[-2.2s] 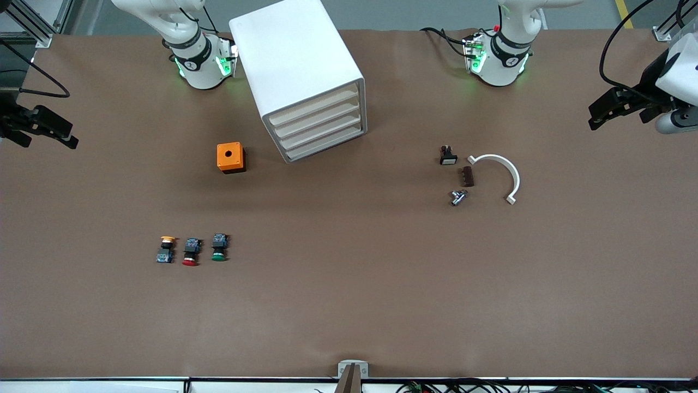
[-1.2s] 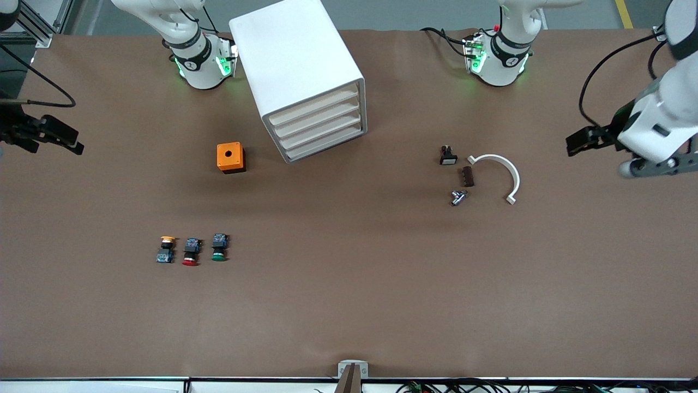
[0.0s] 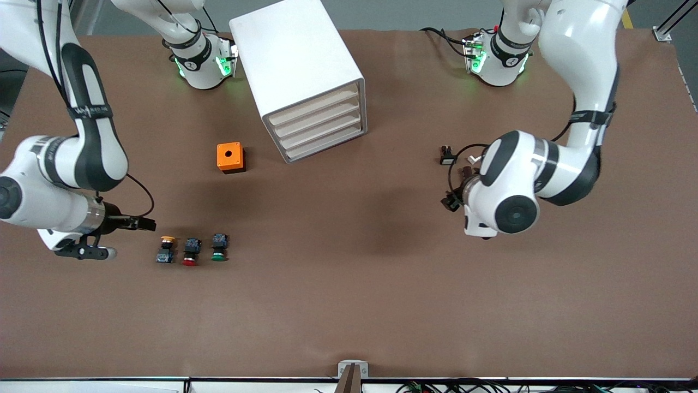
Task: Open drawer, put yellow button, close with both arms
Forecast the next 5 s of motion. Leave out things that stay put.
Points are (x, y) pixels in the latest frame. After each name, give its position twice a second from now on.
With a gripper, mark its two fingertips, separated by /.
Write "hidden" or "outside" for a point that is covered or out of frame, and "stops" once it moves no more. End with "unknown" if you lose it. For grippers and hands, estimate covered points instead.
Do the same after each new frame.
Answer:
yellow push button: (166, 250) (166, 250) (166, 250) (162, 252) (157, 250) (158, 234) (161, 213) (188, 194) (218, 174) (277, 150) (313, 150)
white drawer: (304, 79) (304, 79) (304, 79) (304, 79) (304, 79) (304, 79) (304, 79) (316, 105) (327, 131) stops
robot's left gripper: (448, 192)/(474, 171) (408, 181)/(422, 153) (385, 158)/(386, 129) (364, 145)/(359, 125) (344, 125)/(339, 108) (332, 107)/(328, 92) (328, 101)/(327, 97) (347, 134)/(346, 130) (358, 159)/(357, 152) (393, 184)/(389, 159) (448, 203)/(448, 171)
robot's right gripper: (122, 225)/(152, 227) (140, 244)/(168, 247) (150, 246)/(174, 250) (158, 246)/(167, 248) (154, 246)/(163, 247) (152, 233)/(162, 235) (160, 207)/(169, 212) (176, 181)/(184, 188) (222, 162)/(230, 171) (276, 139)/(281, 151) (324, 137)/(327, 148)

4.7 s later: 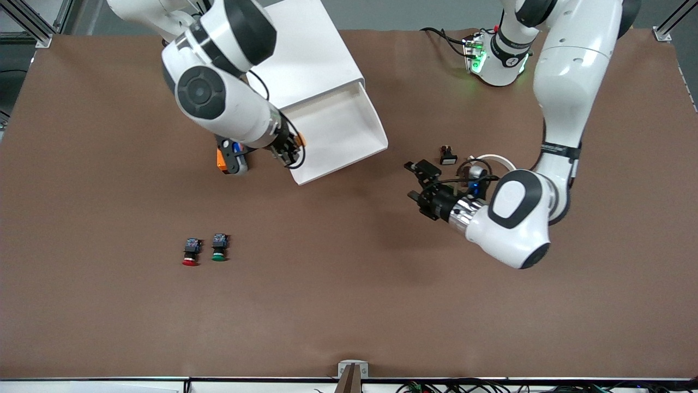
yellow push button: (293, 147) (323, 151) (328, 161) (327, 159) (326, 158) (326, 158) (326, 158) hidden hidden hidden (303, 107)
white drawer: (327, 131) (327, 131) (327, 131) (327, 131) (327, 131) (327, 131) (327, 131) (312, 96) (305, 79) stops
robot's left gripper: (410, 192)/(407, 165) (461, 203)/(464, 169) (470, 201)/(488, 169) (466, 211)/(494, 188) (425, 218)/(457, 203) (374, 211)/(407, 203) (340, 186)/(372, 178) (316, 155)/(346, 146) (302, 130)/(331, 120) (304, 125)/(332, 115) (347, 180)/(374, 162)
robot's right gripper: (293, 137)/(298, 149) (328, 143)/(332, 154) (332, 151)/(335, 166) (312, 150)/(325, 181) (222, 167)/(242, 198) (131, 164)/(162, 183) (54, 154)/(96, 160) (45, 148)/(87, 149) (35, 150)/(80, 150) stops

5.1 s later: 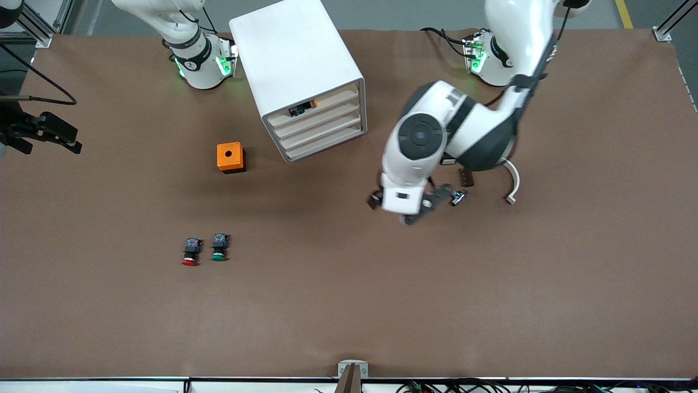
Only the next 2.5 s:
robot's left gripper: (378, 201)/(405, 181) (472, 225)/(499, 198) (545, 212)/(580, 188) (584, 189)/(628, 174) (600, 144)/(647, 137) (580, 129)/(627, 124)

